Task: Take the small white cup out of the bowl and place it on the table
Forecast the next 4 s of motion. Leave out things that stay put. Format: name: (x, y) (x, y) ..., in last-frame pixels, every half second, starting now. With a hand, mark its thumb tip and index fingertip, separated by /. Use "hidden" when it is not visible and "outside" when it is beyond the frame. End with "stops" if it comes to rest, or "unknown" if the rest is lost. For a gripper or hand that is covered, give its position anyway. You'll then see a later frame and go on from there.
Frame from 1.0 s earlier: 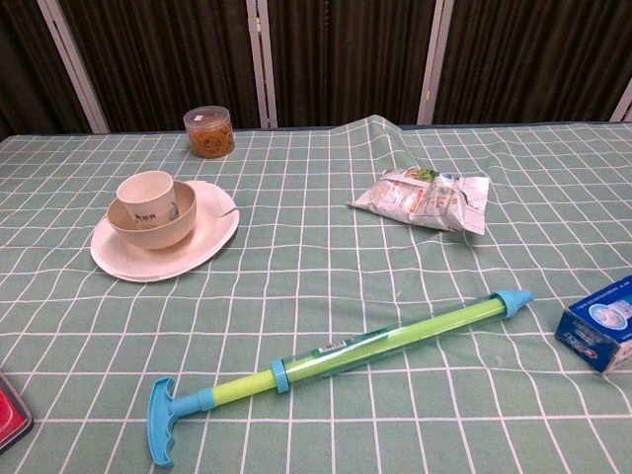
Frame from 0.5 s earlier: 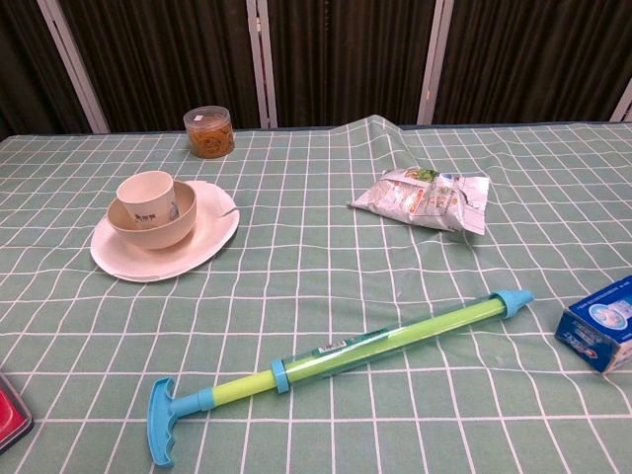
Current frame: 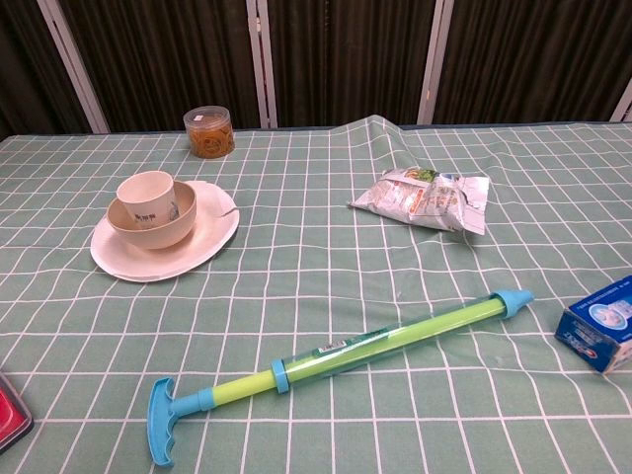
small white paper cup with flower print: (150, 202) (150, 202) (150, 202) (152, 199) (115, 193) (37, 229) (20, 271) (27, 285) (31, 289)
five-fingered robot hand: outside (21, 185)/(29, 115) (117, 208)/(126, 179) (142, 211)/(144, 192) (104, 220)/(103, 208) (22, 253)/(23, 235) (0, 296)/(3, 276) (0, 291)/(27, 262) outside

